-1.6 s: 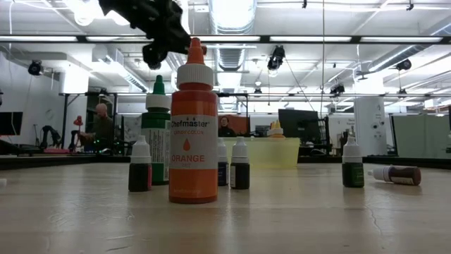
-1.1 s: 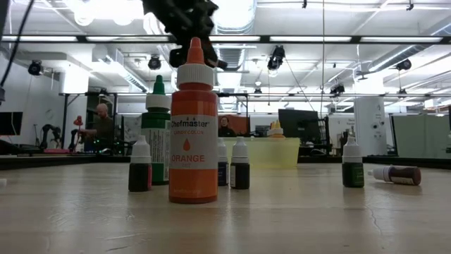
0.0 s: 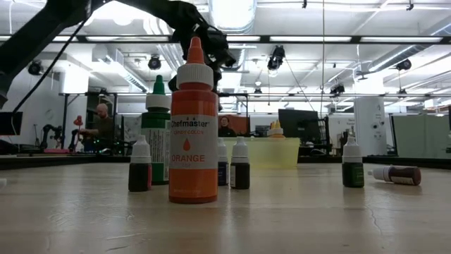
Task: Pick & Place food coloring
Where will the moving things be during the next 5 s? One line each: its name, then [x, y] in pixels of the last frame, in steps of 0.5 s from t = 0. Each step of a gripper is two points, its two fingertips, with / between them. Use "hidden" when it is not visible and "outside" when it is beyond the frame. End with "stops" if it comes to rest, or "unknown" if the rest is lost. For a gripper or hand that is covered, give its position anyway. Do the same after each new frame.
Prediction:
small dark dropper bottle: [217, 104] hidden hidden hidden hidden hidden hidden hidden hidden [221, 116] hidden
robot's left gripper: [210, 101]/[212, 100] [205, 112]/[208, 111] [203, 120]/[206, 119] [199, 117]/[203, 116] [193, 115]/[196, 114] [197, 112]/[201, 111] [195, 120]/[199, 119] [203, 120]/[206, 118] [205, 122]/[207, 120] [215, 93]/[217, 91] [204, 98]/[206, 96]

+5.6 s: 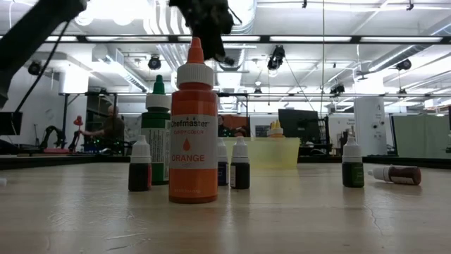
robot's left gripper: [221, 57]/[222, 55] outside outside outside outside outside outside outside outside outside outside

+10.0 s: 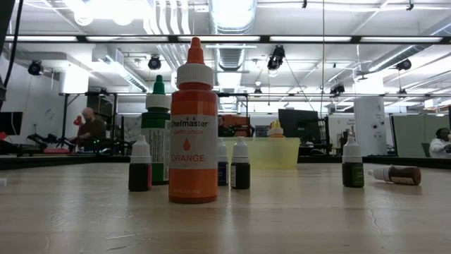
robot's left gripper: outside outside outside outside outside [236, 10]/[237, 8] [230, 56]/[231, 55] [223, 94]/[224, 93] [210, 121]/[210, 121] [201, 136]/[201, 136] [204, 140]/[204, 140]

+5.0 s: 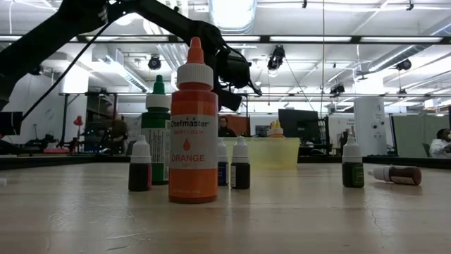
robot's left gripper: [204, 140]/[204, 140] [210, 141]/[210, 140] [203, 149]/[203, 149] [203, 149]/[204, 149] [204, 149]/[204, 149] [204, 149]/[204, 149] [205, 142]/[206, 141] [225, 104]/[226, 102] [222, 67]/[223, 63] [179, 57]/[176, 50] [124, 49]/[117, 36]

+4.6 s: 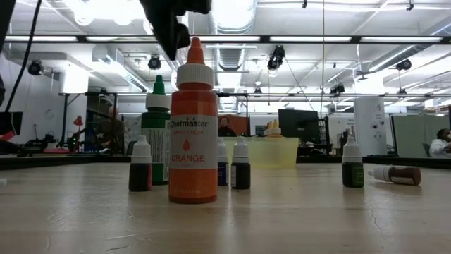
robot's left gripper: [170, 56]/[167, 48] [119, 48]/[112, 35] [153, 58]/[147, 47] [189, 59]/[186, 50] [211, 81]/[207, 71] [222, 90]/[217, 83] [219, 125]/[214, 120] [220, 133]/[211, 129] [217, 127]/[214, 122] [217, 126]/[217, 121] [213, 136]/[213, 133]

